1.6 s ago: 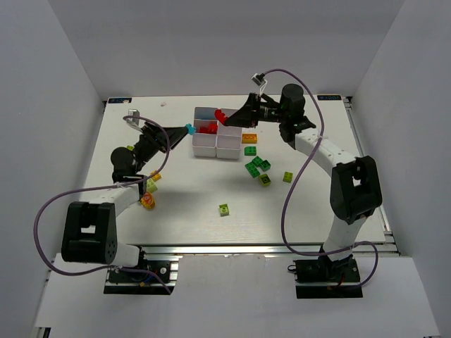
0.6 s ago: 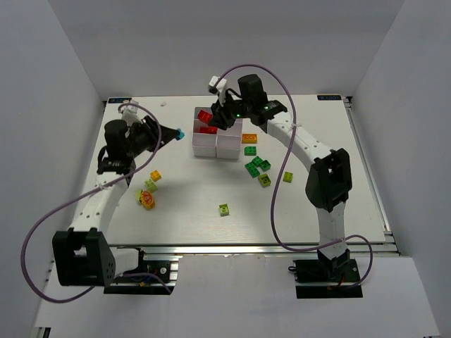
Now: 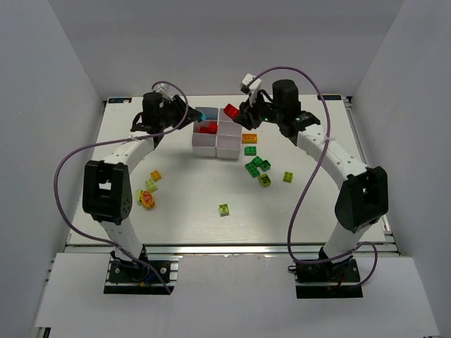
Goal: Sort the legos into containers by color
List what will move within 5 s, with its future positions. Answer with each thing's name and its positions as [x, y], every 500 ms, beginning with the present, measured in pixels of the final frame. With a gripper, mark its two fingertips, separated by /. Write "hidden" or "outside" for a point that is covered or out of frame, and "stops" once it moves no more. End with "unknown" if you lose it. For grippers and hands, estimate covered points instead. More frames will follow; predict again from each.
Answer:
teal lego brick: [202, 116] [203, 111] [205, 108] [211, 116] [214, 118] stops
red lego brick: [232, 111] [235, 115] [238, 118] [237, 120] [236, 125] [233, 131] [228, 135] [225, 138] [225, 141] [204, 129] [196, 128]
robot's left gripper: [195, 117]/[200, 114] [196, 112]/[201, 109] [200, 107]/[205, 103] [198, 109]/[207, 103] [201, 113]/[210, 107] [212, 132]/[218, 127] [217, 131]/[221, 126] [223, 136]/[225, 134] [223, 138]/[224, 135] [195, 127]/[199, 125] [188, 121]/[193, 119]
robot's right gripper: [234, 119]/[238, 112] [237, 123]/[242, 116] [240, 126]/[245, 119] [240, 126]/[245, 119] [239, 132]/[243, 124] [234, 138]/[236, 130] [230, 142]/[232, 133] [226, 145]/[227, 137] [225, 150]/[229, 131] [229, 149]/[235, 130] [237, 138]/[237, 138]

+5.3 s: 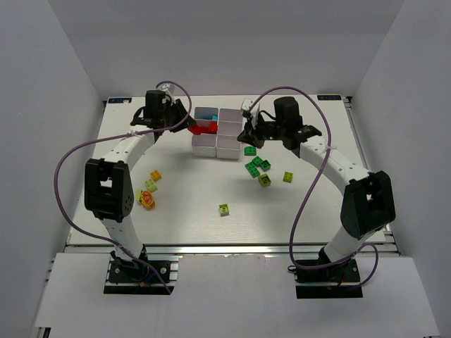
robot's left gripper: [190, 124]/[195, 122] [197, 122]/[202, 120] [197, 121]/[205, 118] [195, 121]/[204, 118] [169, 121]/[186, 114] [145, 142]/[163, 131] [143, 149]/[160, 138] [145, 155]/[162, 143] [145, 155]/[163, 143] [149, 153]/[166, 142] [163, 151]/[177, 140]
robot's right gripper: [237, 139]/[237, 138] [238, 138]/[239, 137] [239, 137]/[240, 136] [239, 138]/[240, 135] [239, 151]/[246, 130] [255, 147]/[263, 132] [280, 147]/[290, 135] [310, 151]/[318, 143] [318, 155]/[326, 147] [319, 155]/[325, 147] [319, 153]/[322, 149]

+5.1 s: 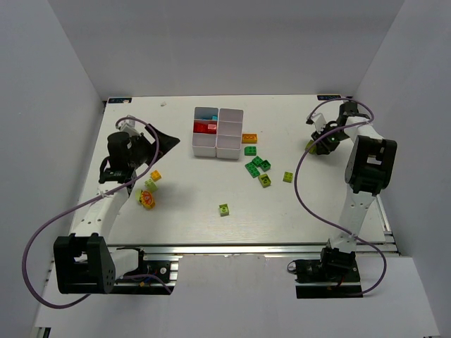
lime lego brick: [311, 147] [299, 141] [259, 138] [228, 144] [223, 143] [218, 142] [216, 144] [218, 142] [233, 129] [231, 130] [228, 126]
robot's left gripper: [165, 150]/[178, 140] [171, 150]/[181, 139] [192, 158]/[202, 149] [197, 156]/[206, 149] [202, 157]/[212, 150] [207, 151]/[215, 145] [212, 150]/[216, 146] [213, 151]/[216, 148] [207, 157]/[211, 155] [206, 160]/[210, 158] [205, 160]/[210, 158]
robot's right gripper: [318, 153]/[321, 149] [308, 146]/[311, 142] [258, 146]/[260, 141] [233, 149]/[235, 143] [225, 148]/[228, 143] [223, 150]/[225, 144] [219, 153]/[222, 147] [223, 150]/[226, 144] [239, 137]/[240, 131] [239, 137]/[240, 132] [235, 133]/[237, 127]

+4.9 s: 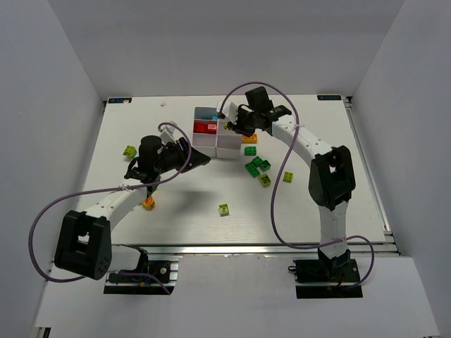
robot's left gripper: [205, 161]/[210, 158] [205, 161]/[209, 158] [208, 145]/[213, 142] [228, 120]/[235, 119] [225, 125]/[233, 126] [221, 122]/[237, 122] [198, 117]/[214, 116] [149, 145]/[170, 135] [149, 155]/[169, 144] [147, 159]/[167, 147] [146, 160]/[166, 148]
robot's right gripper: [236, 132]/[238, 126] [234, 138]/[237, 124] [242, 121]/[242, 121] [257, 124]/[266, 107] [260, 127]/[271, 111] [263, 131]/[274, 114] [274, 142]/[276, 140] [263, 183]/[275, 173] [261, 184]/[271, 176] [260, 182]/[266, 177] [259, 184]/[264, 178]

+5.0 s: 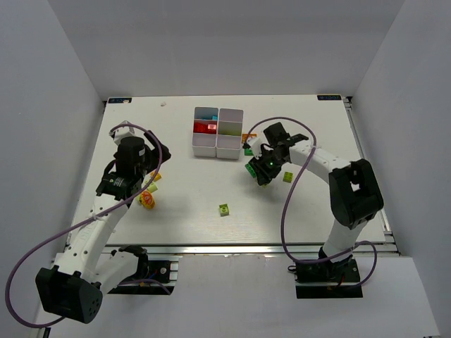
lime lego brick: [264, 182] [236, 131] [233, 131] [230, 132] stops
lime rounded lego brick: hidden hidden hidden hidden hidden [130, 151] [130, 151] [130, 151] [129, 152] [129, 152] [160, 141]
small green lego brick: hidden hidden hidden hidden hidden hidden hidden hidden hidden [131, 154] [165, 139]
robot's left gripper: [146, 160]/[166, 148] [145, 161]/[165, 149] [143, 163]/[163, 150] [144, 164]/[164, 152] [143, 157]/[150, 152] [122, 155]/[139, 146] [114, 148]/[133, 148] [119, 149]/[136, 151] [118, 150]/[133, 151] [125, 149]/[133, 150] [152, 136]/[158, 133]
robot's right gripper: [259, 184]/[264, 178] [234, 128]/[236, 120] [226, 126]/[229, 119] [226, 128]/[230, 118] [227, 132]/[233, 114] [239, 134]/[243, 121] [245, 134]/[250, 122] [248, 137]/[253, 125] [248, 137]/[253, 125] [249, 138]/[254, 127] [237, 139]/[240, 132]

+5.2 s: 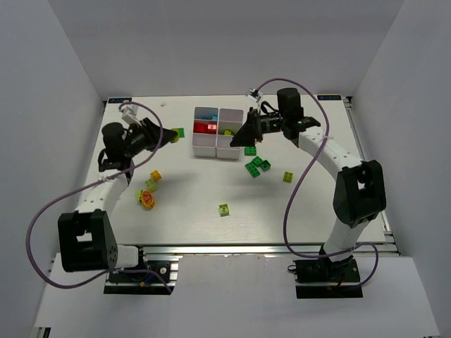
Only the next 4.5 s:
lime rounded lego brick: [175, 135] [199, 143] [203, 142] [203, 143] [204, 143] [206, 143] [210, 145] [211, 146] [214, 142] [232, 127]
small green lego brick: [180, 132] [205, 140] [210, 140] [210, 141] [220, 130] [236, 109] [232, 114] [232, 114] hidden hidden
robot's left gripper: [172, 134]/[176, 132] [199, 139]/[202, 138] [202, 139]/[204, 139] [202, 140]/[204, 140] [202, 143]/[204, 143] [205, 141]/[208, 140] [208, 144]/[211, 143] [209, 144]/[212, 143] [212, 140]/[215, 139] [229, 125]/[235, 125]
robot's right gripper: [229, 144]/[232, 139] [214, 146]/[217, 144] [209, 144]/[210, 143] [207, 144]/[207, 143] [225, 135]/[226, 133] [234, 115]/[238, 109] [235, 117]/[239, 110] [233, 119]/[238, 111] [231, 123]/[242, 107] [262, 116]/[265, 113]

